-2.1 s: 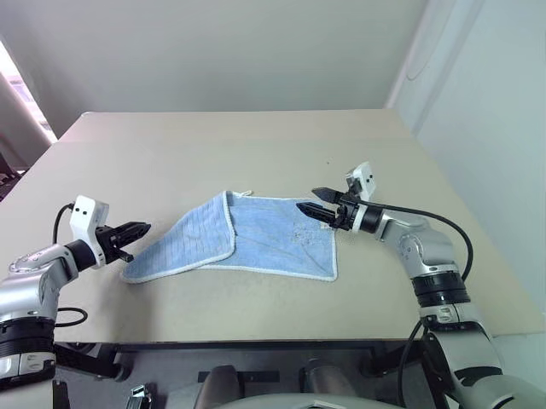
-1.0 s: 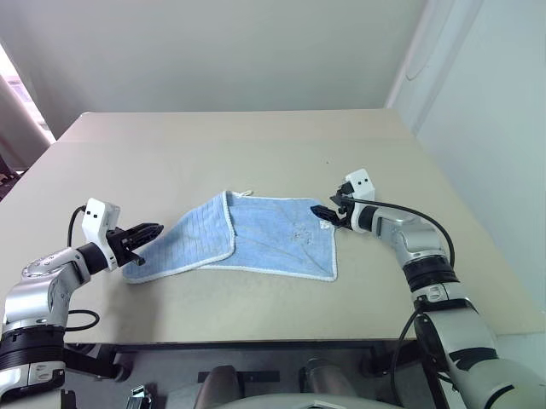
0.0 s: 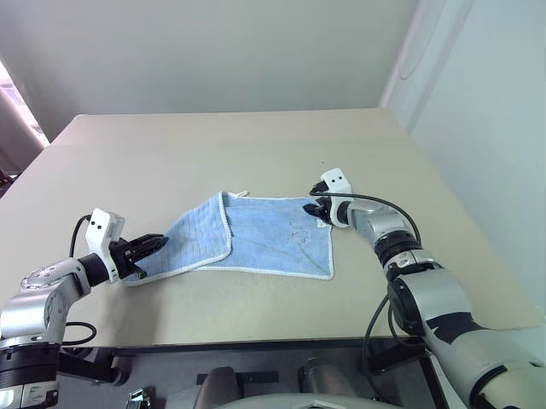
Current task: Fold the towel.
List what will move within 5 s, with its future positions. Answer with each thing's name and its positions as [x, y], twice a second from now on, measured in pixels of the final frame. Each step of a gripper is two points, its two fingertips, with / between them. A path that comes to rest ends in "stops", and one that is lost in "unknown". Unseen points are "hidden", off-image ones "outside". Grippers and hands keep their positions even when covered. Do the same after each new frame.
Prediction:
light blue towel: [239, 238] [241, 233] [247, 220] [255, 205] [255, 204] [256, 206] [257, 206] [257, 206] [255, 208] stops
left gripper: [168, 238]/[166, 236] [166, 238]/[165, 236] [183, 238]/[181, 236] [206, 236]/[205, 234] [235, 240]/[233, 238] [241, 251]/[224, 234] [239, 249]/[224, 233] [237, 241]/[225, 229] [234, 235]/[226, 229] stops
right gripper: [303, 207]/[316, 200] [305, 191]/[307, 190] [303, 161]/[305, 160] [301, 138]/[304, 136] [301, 137]/[304, 135] [302, 141]/[305, 139] [303, 143]/[306, 141] [303, 145]/[305, 144] [300, 149]/[303, 147] stops

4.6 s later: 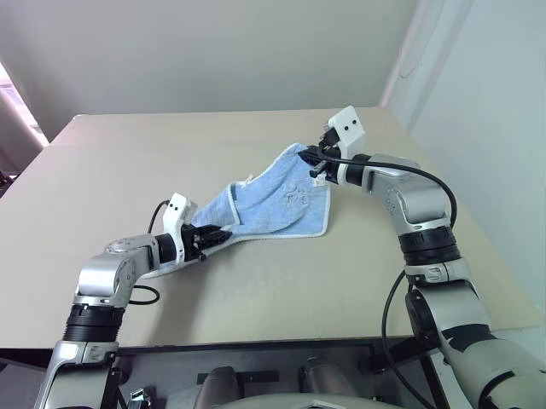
light blue towel: [253, 210] [253, 211] [253, 212] [251, 186] [248, 154] [250, 181] [249, 212] [247, 244] [252, 245] [256, 244] [258, 244]
left gripper: [232, 233]/[222, 228] [232, 233]/[226, 229] [232, 233]/[229, 231] [190, 177]/[188, 175] [142, 111]/[140, 108] [146, 139]/[144, 137] [139, 188]/[137, 186] [132, 236]/[131, 234] [143, 231]/[141, 229] [156, 222]/[154, 221] [166, 217]/[161, 215]
right gripper: [298, 153]/[300, 151] [298, 152]/[300, 150] [298, 152]/[300, 150] [315, 132]/[317, 130] [335, 107]/[338, 106] [338, 153]/[341, 151] [344, 202]/[347, 200] [350, 251]/[353, 249] [351, 251]/[355, 249] [349, 238]/[352, 236] [346, 231]/[352, 228]

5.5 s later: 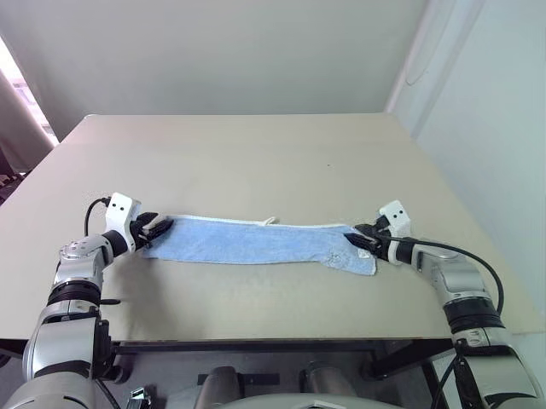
light blue towel: [258, 244] [258, 244] [258, 244] [256, 243] [255, 241] [257, 240] [283, 239] [312, 238] [296, 239] [288, 240] [282, 241]
left gripper: [173, 220]/[159, 214] [163, 221]/[146, 210] [191, 246]/[179, 229] [208, 258]/[198, 240] [210, 258]/[200, 241] [210, 255]/[199, 238] stops
right gripper: [343, 234]/[354, 227] [362, 234]/[377, 239] [375, 247]/[380, 263] [358, 258]/[362, 276] [347, 247]/[354, 269] [356, 241]/[362, 255] [392, 233]/[394, 234] [412, 215]/[414, 217] [357, 222]/[359, 223] [316, 236]/[318, 237] [286, 248]/[288, 248]

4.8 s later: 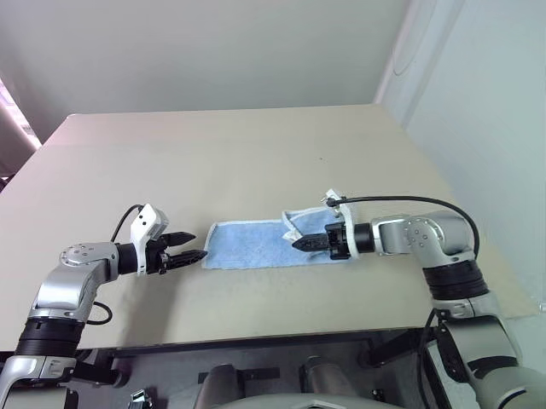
light blue towel: [282, 241] [281, 241] [281, 241] [281, 241] [281, 242] [294, 240] [308, 238] [321, 239] [309, 242] [297, 246] [286, 247]
right gripper: [292, 245]/[293, 245] [286, 251]/[290, 247] [306, 255]/[315, 230] [297, 270]/[302, 238] [295, 259]/[295, 245] [330, 239]/[331, 232] [365, 219]/[366, 219] [394, 213]/[396, 217] [379, 219]/[381, 223] [352, 233]/[355, 236] [314, 245]/[318, 242]

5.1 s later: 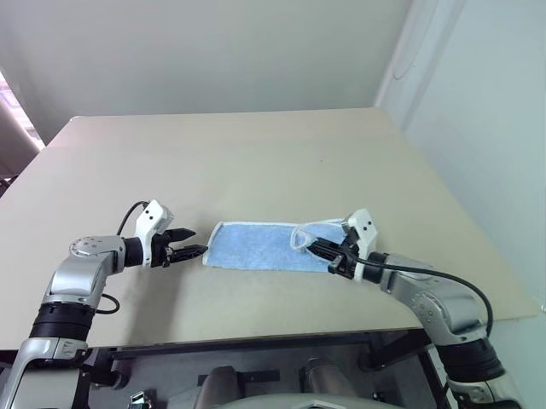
left gripper: [208, 248]/[196, 233] [206, 249]/[193, 234] [205, 248]/[192, 234] [204, 248]/[191, 233] [202, 246]/[190, 232] [201, 245]/[188, 231] [198, 245]/[184, 232] [203, 248]/[187, 239] [212, 255]/[196, 250] [214, 263]/[204, 261] [228, 266]/[213, 267]
right gripper: [306, 247]/[311, 244] [301, 268]/[306, 259] [298, 264]/[305, 248] [291, 256]/[302, 232] [294, 241]/[310, 218] [290, 248]/[304, 223] [295, 248]/[305, 222] [297, 258]/[306, 231] [295, 257]/[307, 232] [289, 254]/[303, 231] [287, 253]/[301, 230]

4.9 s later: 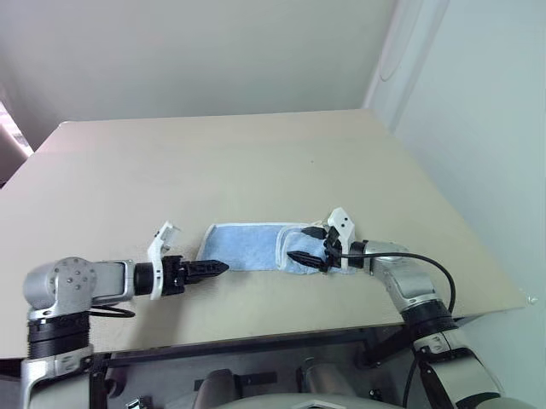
light blue towel: [278, 249] [277, 249] [276, 249] [275, 250] [268, 248] [257, 246] [243, 241] [263, 244] [277, 245] [281, 249] [282, 251]
left gripper: [229, 267]/[213, 267] [223, 263]/[210, 266] [217, 260]/[206, 265] [210, 261]/[205, 265] [200, 253]/[196, 255] [187, 244]/[184, 245] [181, 224]/[179, 225] [233, 231]/[230, 232] [278, 253]/[276, 254] [298, 270]/[295, 270] [307, 278]/[304, 279]
right gripper: [287, 253]/[301, 230] [286, 253]/[301, 230] [285, 252]/[301, 229] [285, 251]/[300, 228] [282, 238]/[295, 219] [286, 229]/[299, 211] [301, 248]/[312, 226] [311, 254]/[324, 233] [320, 255]/[336, 236] [322, 256]/[340, 238] [324, 256]/[340, 237]

